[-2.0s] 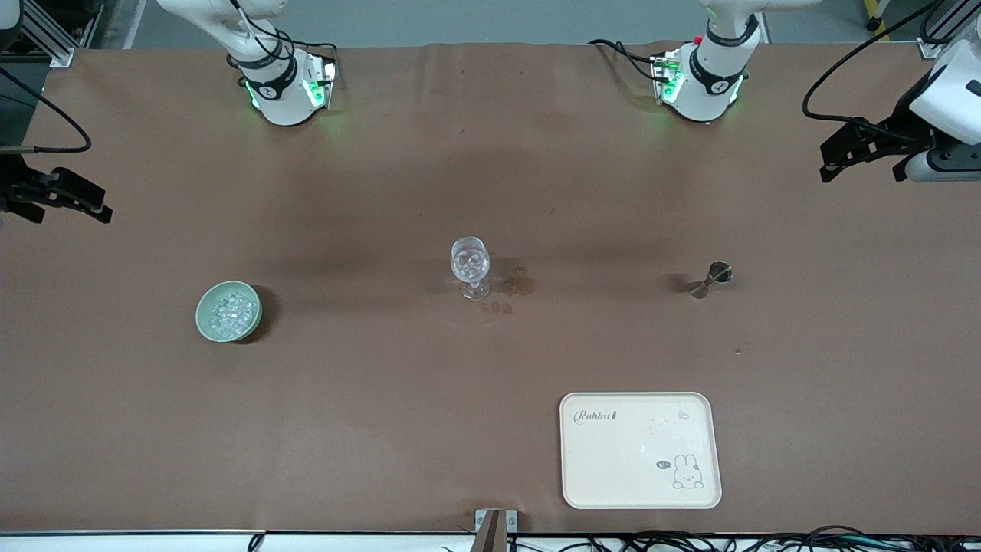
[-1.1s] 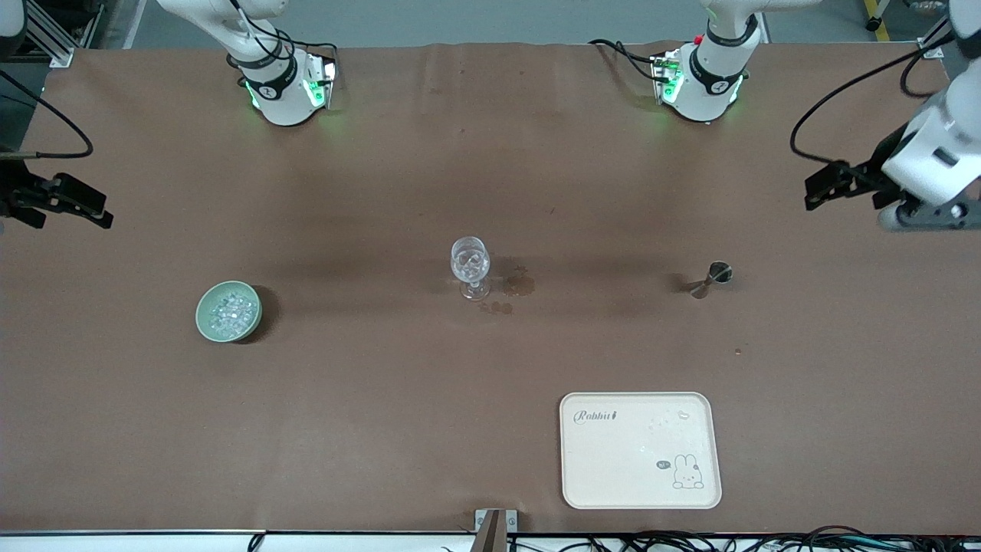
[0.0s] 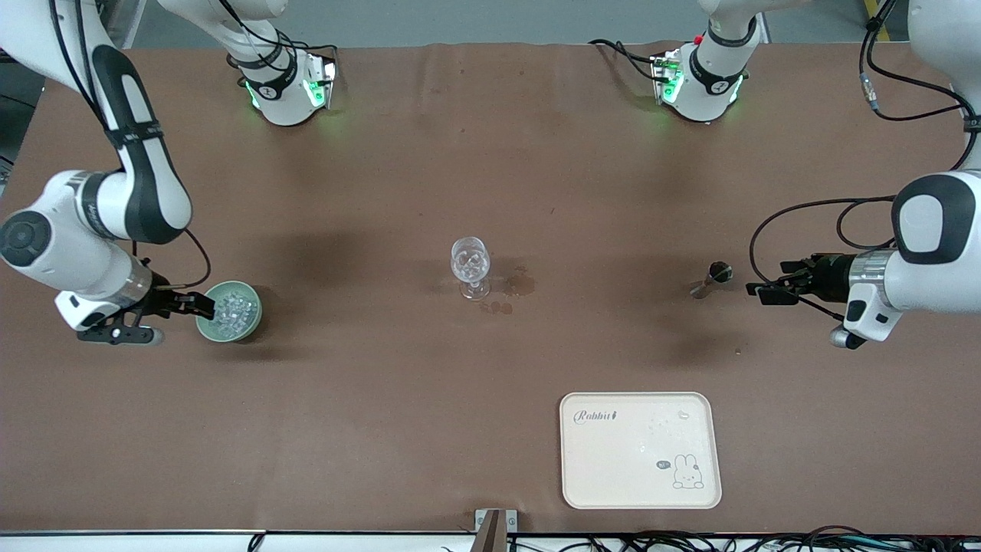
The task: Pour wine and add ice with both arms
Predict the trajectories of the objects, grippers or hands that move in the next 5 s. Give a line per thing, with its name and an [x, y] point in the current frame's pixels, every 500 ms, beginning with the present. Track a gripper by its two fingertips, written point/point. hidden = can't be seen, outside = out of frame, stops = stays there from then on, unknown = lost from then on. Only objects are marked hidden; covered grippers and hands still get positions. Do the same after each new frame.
steel jigger: [711, 279] [711, 279] [711, 279] [711, 279] [711, 279] [711, 279] [710, 279] [707, 279] [700, 280] [673, 280] [634, 279]
clear ice cube: [233, 313] [233, 313] [233, 313] [233, 313] [233, 313] [212, 307] [154, 271] [113, 234] [107, 226] stops
robot's left gripper: [749, 289]/[780, 268] [756, 297]/[772, 267] [730, 304]/[741, 270] [722, 309]/[728, 273] [711, 304]/[717, 270] [703, 298]/[708, 271] [701, 292]/[704, 274] [699, 287]/[701, 279] [694, 288]/[696, 279] [666, 291]/[668, 283] [621, 296]/[623, 287]
robot's right gripper: [165, 311]/[207, 313] [193, 317]/[225, 317] [210, 316]/[230, 316] [215, 314]/[232, 314] [220, 313]/[230, 313] [199, 309]/[209, 309] [140, 271]/[152, 271] [100, 229]/[114, 229] [79, 225]/[94, 224] [95, 228]/[110, 228] [96, 228]/[110, 227]

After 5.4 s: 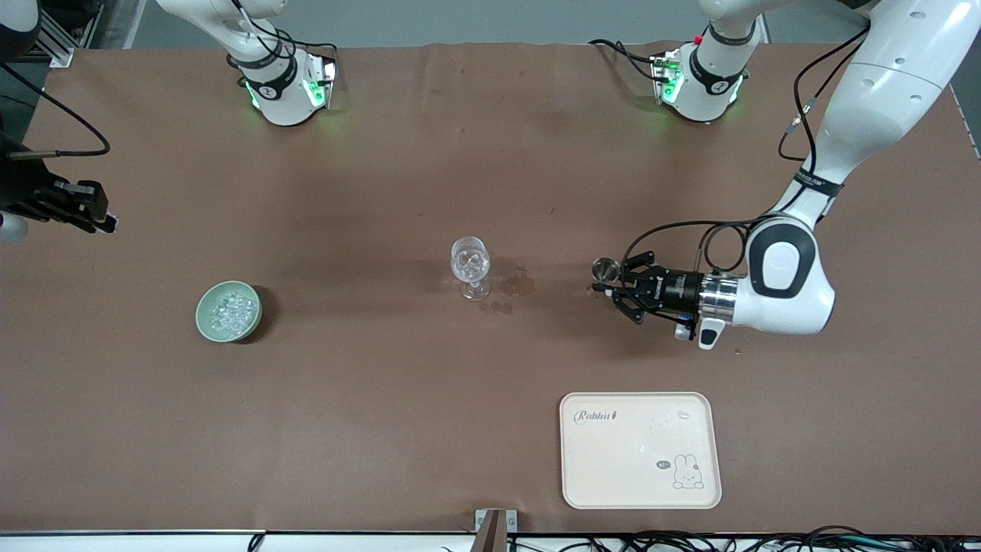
steel jigger: [602, 278] [556, 270] [509, 256] [503, 248] [496, 241] [492, 238] [492, 247] stops
robot's left gripper: [592, 285]/[594, 276] [550, 279]/[552, 269] [508, 265]/[510, 255] [502, 256]/[503, 246] [500, 250]/[502, 240] [498, 248]/[500, 238] [497, 258]/[498, 247] stops

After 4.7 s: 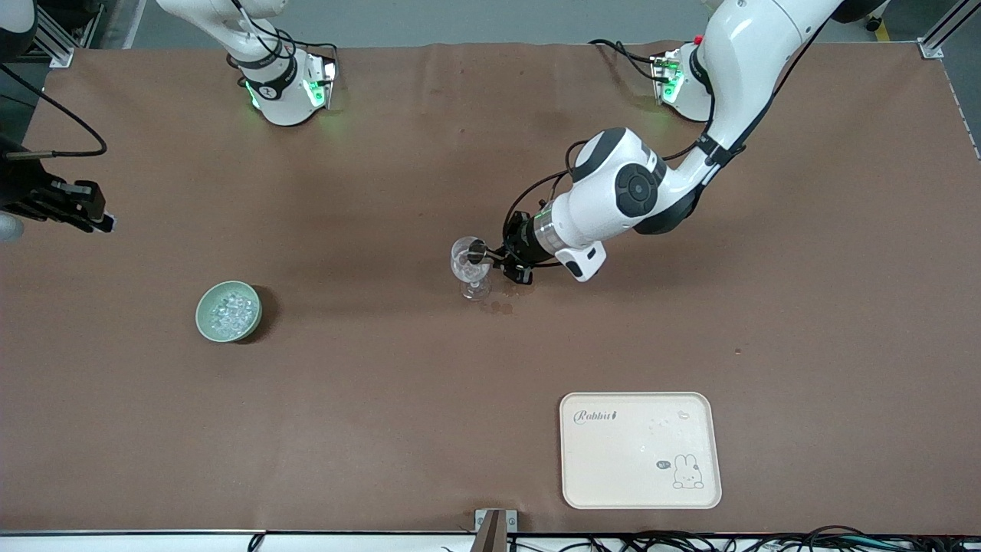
steel jigger: [487, 253] [492, 251] [514, 267] [572, 323] [644, 388] [679, 415] [671, 417] stops
clear ice cube: [112, 224] [112, 224] [115, 225] [120, 225] hidden hidden hidden hidden hidden hidden [471, 264]
robot's left gripper: [496, 264]/[495, 254] [498, 258]/[499, 248] [514, 270]/[516, 259] [566, 337]/[566, 325] [647, 402]/[644, 390] [675, 428]/[671, 417] [668, 428]/[664, 417] [664, 426]/[660, 416] [668, 434]/[659, 411] [709, 428]/[702, 384] [744, 383]/[760, 348]
robot's right gripper: [94, 225]/[108, 225] [94, 225]/[108, 225] [95, 225]/[109, 225] [140, 227]/[154, 226] [304, 235]/[318, 235] [418, 236]/[431, 236] [462, 239]/[474, 239] [467, 247]/[479, 247] [459, 254]/[474, 253] [435, 261]/[475, 262] [348, 283]/[404, 288]

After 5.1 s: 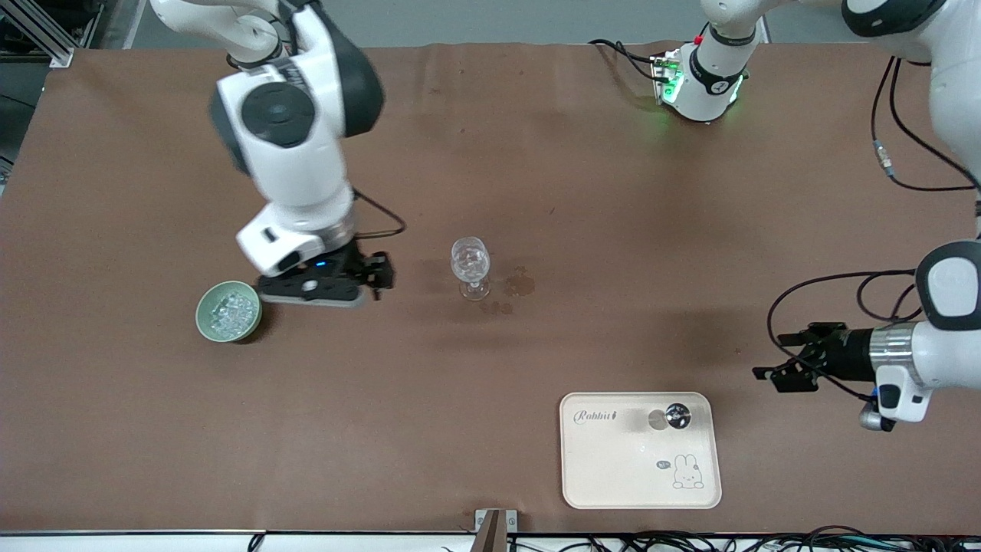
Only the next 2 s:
robot's left gripper: [756, 372]/[779, 342] [798, 329]/[842, 316] [779, 256]/[843, 257] [785, 183]/[849, 184] [790, 161]/[854, 161]
robot's right gripper: [318, 290]/[375, 294] [193, 279]/[251, 284] [112, 234]/[169, 246] [32, 206]/[90, 220] [29, 193]/[94, 201]

